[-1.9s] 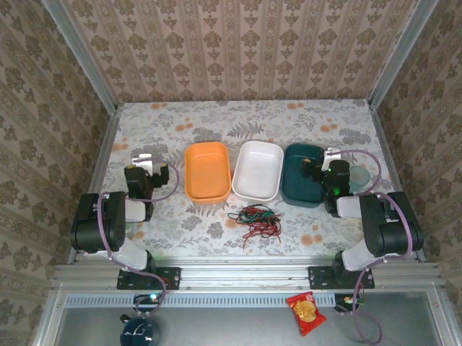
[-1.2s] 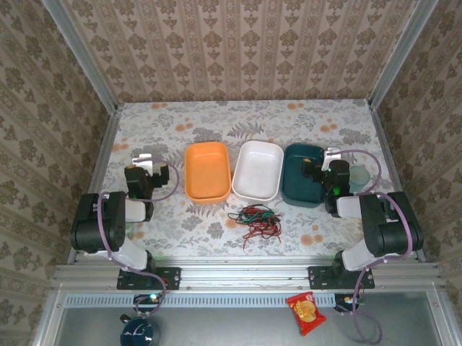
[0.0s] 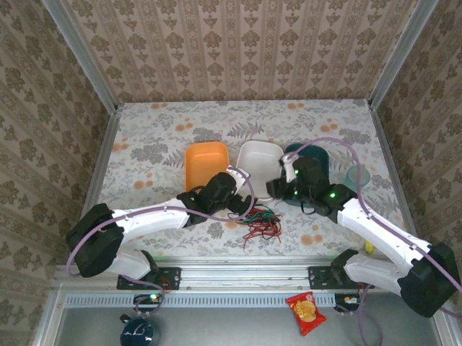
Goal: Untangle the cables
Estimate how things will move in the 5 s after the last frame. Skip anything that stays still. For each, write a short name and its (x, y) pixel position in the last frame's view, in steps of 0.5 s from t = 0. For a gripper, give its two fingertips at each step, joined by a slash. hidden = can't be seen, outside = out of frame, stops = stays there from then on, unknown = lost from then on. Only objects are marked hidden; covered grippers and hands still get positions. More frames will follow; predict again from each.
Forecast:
white tray: (258, 171) (258, 171) (258, 171) (257, 168) (257, 164) stops
red cable: (261, 225) (261, 225) (264, 224) (281, 208) (301, 187) (323, 166) (350, 139) (377, 113) (370, 121) (339, 151) (308, 182)
red cable: (262, 226) (262, 226) (262, 226) (265, 220) (270, 212) (271, 206) (265, 208) (258, 209) stops
red cable: (261, 229) (261, 229) (261, 229) (265, 225) (271, 219) (274, 215) (267, 216) (260, 218) stops
green, black and red cable bundle: (256, 218) (256, 218) (257, 218) (261, 212) (264, 206) (266, 201) (259, 202) (253, 204) stops
robot's left gripper: (231, 181)/(252, 196) (236, 197)/(254, 215) (241, 208)/(253, 222) (250, 212)/(252, 214) (249, 212)/(251, 214) (253, 209)/(254, 210) (235, 219)/(237, 220) (229, 215)/(231, 216) stops
robot's right gripper: (270, 182)/(284, 178) (268, 223)/(275, 220) (272, 220)/(272, 220) (292, 183)/(292, 183) (340, 149)/(340, 149) (370, 131)/(370, 131) (399, 109)/(399, 109) (417, 70)/(417, 70) (399, 65)/(399, 65) (335, 113)/(335, 113) (319, 158)/(319, 158)

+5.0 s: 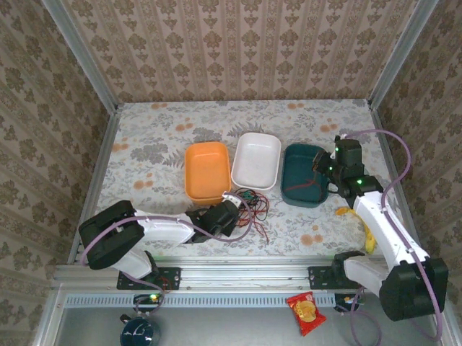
robot's right gripper: (319, 158)/(319, 158) (306, 176)/(306, 176) (298, 164)/(313, 170) (289, 160)/(305, 163) (251, 221)/(260, 216) (245, 221)/(253, 217) (249, 213)/(249, 213) (261, 206)/(261, 206) (270, 200)/(270, 200) (262, 202)/(266, 201) (260, 210)/(267, 207)

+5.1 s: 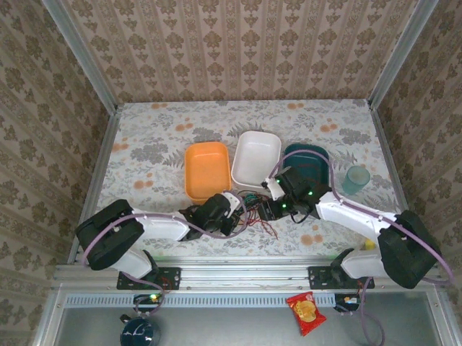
red cable: (260, 212) (272, 193) (284, 174) (321, 130) (331, 113) (313, 153) (310, 167) (303, 167) (303, 177) stops
red cable: (261, 218) (264, 214) (267, 211) (267, 212) stops
robot's right gripper: (259, 214)/(266, 211) (272, 200)/(272, 200) (299, 150)/(299, 150) (358, 101)/(358, 101) (345, 106)/(345, 106) (336, 141)/(336, 141) (334, 155)/(334, 155) (305, 168)/(305, 168) (303, 172)/(311, 174) (303, 156)/(318, 160) (281, 152)/(295, 154)

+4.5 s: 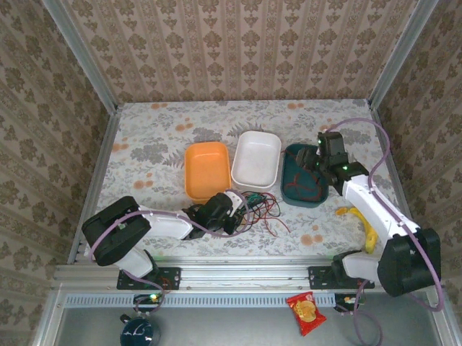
robot's right gripper: (303, 156)/(317, 160) (281, 152)/(295, 154) (282, 149)/(289, 151) (279, 154)/(286, 155) (277, 153)/(284, 154) (281, 155)/(282, 155) (286, 158)/(286, 158) (284, 158)/(291, 159) (278, 157)/(284, 158) (281, 158)/(282, 158) (297, 170)/(297, 170)

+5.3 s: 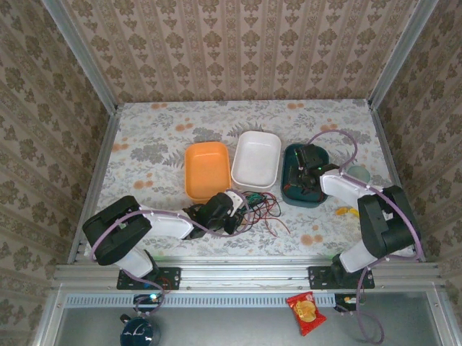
red cable: (269, 214) (269, 214) (269, 214) (269, 214) (271, 208) (278, 195) (297, 172) (322, 155) (329, 139) (371, 111) (373, 112)
green, black and red cable bundle: (256, 205) (256, 205) (256, 205) (256, 205) (256, 204) (257, 202) (262, 202) (261, 203) (255, 199) (255, 197) (247, 198)
robot's right gripper: (296, 178)/(298, 178) (298, 163)/(311, 167) (267, 211)/(276, 207) (262, 230)/(271, 225) (270, 220)/(270, 220) (293, 160)/(293, 160) (331, 119)/(331, 119) (377, 92)/(377, 92) (388, 70)/(388, 70) (429, 55)/(429, 55) (404, 55)/(404, 55)

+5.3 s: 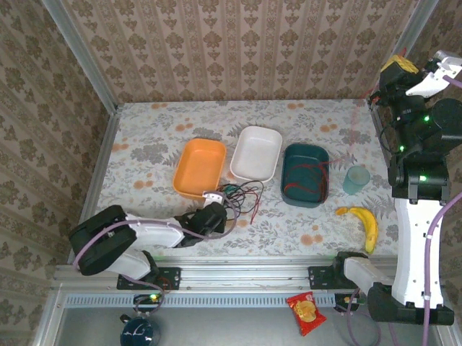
red cable: (355, 124) (343, 120) (344, 117) (353, 116) (361, 117) (368, 119) (367, 125) (367, 121) (358, 118) (324, 128) (308, 164)
robot's right gripper: (396, 57)/(396, 57) (362, 66)/(362, 66) (379, 48)/(379, 48) (377, 44)/(377, 44) (392, 31)/(392, 31) (403, 37)/(403, 37) (393, 64)/(393, 64) (411, 48)/(411, 48) (387, 44)/(387, 44) (341, 81)/(341, 81) (319, 145)/(319, 145)

